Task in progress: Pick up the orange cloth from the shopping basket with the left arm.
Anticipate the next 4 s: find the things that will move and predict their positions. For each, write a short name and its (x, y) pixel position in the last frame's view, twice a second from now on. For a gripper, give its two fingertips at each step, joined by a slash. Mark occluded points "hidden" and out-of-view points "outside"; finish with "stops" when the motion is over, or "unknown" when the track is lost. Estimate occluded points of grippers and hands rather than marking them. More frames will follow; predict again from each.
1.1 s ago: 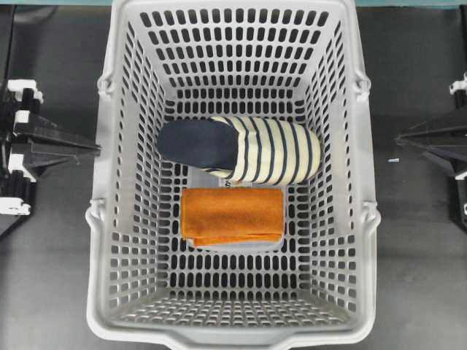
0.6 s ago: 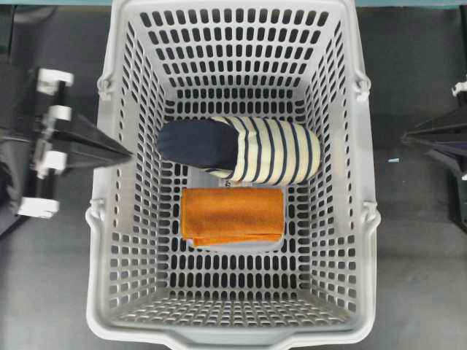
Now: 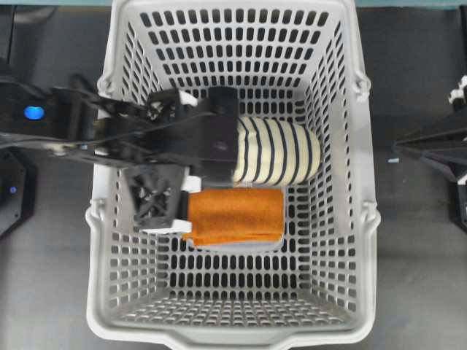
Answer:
orange cloth: (232, 216) (232, 216) (232, 216) (231, 214) (226, 204) (222, 195) (221, 191) stops
robot's left gripper: (226, 174)/(226, 180) (251, 173)/(250, 218) (254, 190)/(253, 241) (249, 211)/(248, 225) (240, 187)/(239, 203) (239, 174)/(238, 191) stops
robot's right gripper: (415, 147)/(413, 136) (418, 173)/(411, 111) (424, 172)/(416, 109) (425, 172)/(417, 109) (430, 170)/(422, 107) stops

